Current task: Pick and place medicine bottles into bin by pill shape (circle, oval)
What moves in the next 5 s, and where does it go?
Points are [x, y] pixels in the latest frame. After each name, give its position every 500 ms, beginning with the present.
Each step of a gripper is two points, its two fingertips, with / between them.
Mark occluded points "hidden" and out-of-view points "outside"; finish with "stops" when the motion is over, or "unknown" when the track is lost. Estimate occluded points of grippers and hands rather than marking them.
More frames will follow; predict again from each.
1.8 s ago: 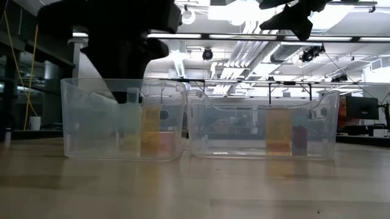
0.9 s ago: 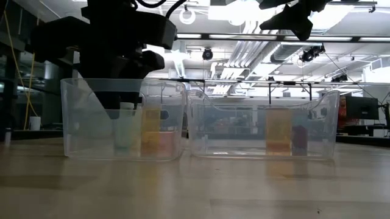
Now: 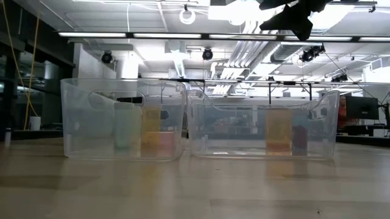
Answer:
robot's right gripper: [258, 10]/[259, 28] [253, 1]/[254, 19] outside outside outside outside outside outside outside outside outside

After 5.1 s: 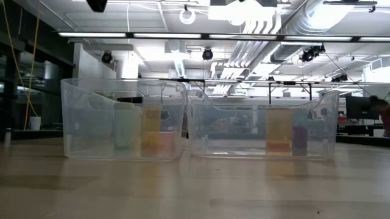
pale green bottle: [124, 126] [124, 126] [124, 126] [124, 126] [124, 126] [124, 126] [124, 126] [124, 126] [124, 126] [134, 126] [135, 126]
clear bluish bottle: hidden [180, 15] [169, 25] [167, 26] [165, 22] [168, 24] [170, 62] [160, 105] [165, 117] [169, 123] [168, 124]
clear plastic bin: [124, 119] [124, 119] [124, 119] [124, 119] [124, 119] [124, 119] [124, 119] [124, 119] [124, 119] [134, 122] [135, 122]
clear plastic bin: [263, 128] [263, 128] [263, 128] [263, 128] [263, 128] [263, 128] [263, 128] [263, 128] [263, 128] [272, 128] [272, 128]
robot's left gripper: outside outside [156, 8]/[156, 8] [158, 18]/[158, 18] [158, 19]/[158, 19] [159, 17]/[159, 17] outside outside stops
robot's right gripper: outside [180, 7]/[181, 14] [176, 20]/[177, 25] [175, 21]/[177, 27] [161, 11]/[164, 18] [154, 4]/[157, 11] [159, 57]/[162, 62] [155, 97]/[159, 98] [160, 107]/[164, 108] [157, 115]/[162, 116] [157, 115]/[163, 116]

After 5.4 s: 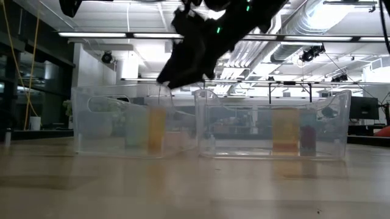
robot's left gripper: outside outside outside outside outside [100, 21]/[100, 21] [95, 42]/[95, 42] [96, 45]/[96, 45] stops
robot's right gripper: [156, 88]/[166, 93] [219, 10]/[222, 20] outside outside outside outside outside outside [316, 25]/[316, 25] [311, 51]/[311, 51] [311, 53]/[311, 53]

